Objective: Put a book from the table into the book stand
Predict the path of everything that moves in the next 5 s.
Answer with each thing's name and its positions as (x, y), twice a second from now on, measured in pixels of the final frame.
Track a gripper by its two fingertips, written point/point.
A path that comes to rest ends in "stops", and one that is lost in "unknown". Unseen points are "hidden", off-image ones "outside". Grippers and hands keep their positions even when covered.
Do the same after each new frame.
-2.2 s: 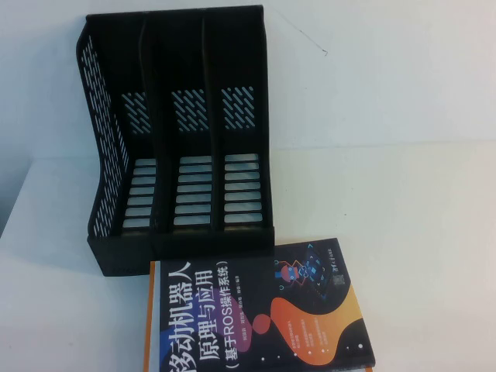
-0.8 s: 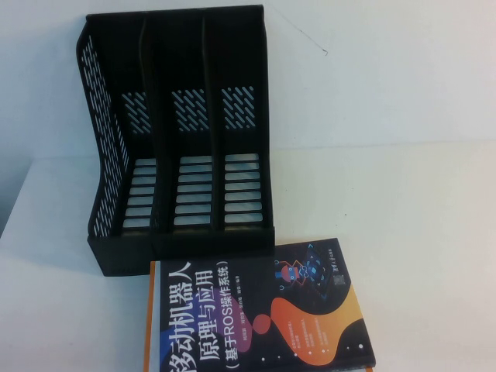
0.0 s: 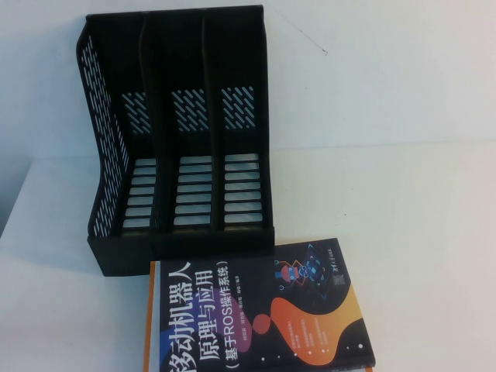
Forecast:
dark book with orange cover art: (257, 311) (257, 311) (245, 312) (233, 314) (223, 316) (216, 317) (210, 318) (194, 318) (184, 318) stops
robot's left gripper: outside outside (47, 322)/(47, 322) (95, 331)/(95, 331) (98, 330)/(98, 330) (95, 341)/(95, 341) (95, 337)/(95, 337) (96, 335)/(96, 335) (100, 339)/(100, 339) (120, 311)/(120, 311) (120, 298)/(120, 298)
robot's right gripper: outside outside outside (373, 306)/(373, 306) (318, 301)/(319, 300) (329, 310)/(329, 310) (323, 319)/(323, 319) (301, 319)/(301, 319) (287, 313)/(287, 313) (299, 290)/(299, 290) (291, 318)/(291, 318)

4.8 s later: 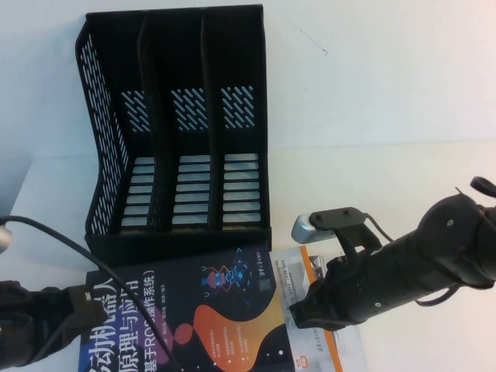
dark book with orange cover art: (184, 318) (175, 319) (169, 319) (169, 319) (169, 319) (169, 319) (169, 319) (169, 319) (169, 317) (168, 315) (159, 300)
robot's left gripper: (120, 298)/(120, 298) (120, 298)/(120, 298) (125, 307)/(125, 307) (121, 277)/(121, 277) (64, 284)/(64, 284) (47, 265)/(47, 265) (45, 281)/(55, 265) (74, 312)/(96, 283) (99, 325)/(116, 293) (121, 321)/(130, 304) (120, 296)/(123, 290)
robot's right gripper: (299, 318)/(299, 318) (278, 320)/(278, 320) (266, 311)/(267, 311) (334, 217)/(334, 217) (423, 238)/(423, 238) (449, 317)/(449, 317) (463, 337)/(463, 337) (464, 336)/(464, 336) (461, 325)/(462, 325) (458, 316)/(458, 316) (457, 308)/(457, 308)

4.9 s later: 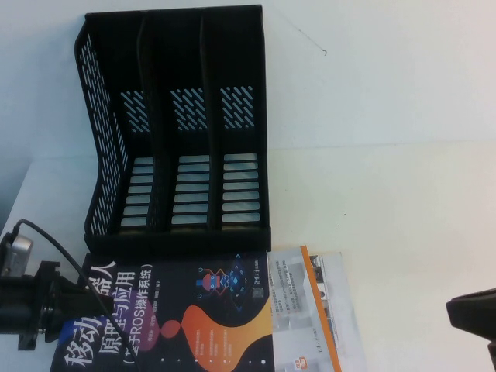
dark book with orange cover art: (168, 314) (123, 242) (78, 170) (46, 112) (62, 112) (78, 111) (96, 127) (107, 140) stops
robot's left gripper: (123, 300)/(126, 293) (93, 255)/(98, 251) outside/(5, 83) outside outside/(2, 10) (53, 22)/(61, 18) (89, 53)/(96, 50) (78, 39)/(101, 31) outside outside outside
robot's right gripper: (457, 309)/(457, 309) (456, 308)/(457, 308) (451, 308)/(452, 308) (451, 308)/(452, 308) (451, 308)/(452, 308) (451, 308)/(451, 308) (451, 309)/(451, 309) (452, 322)/(453, 321) outside outside outside

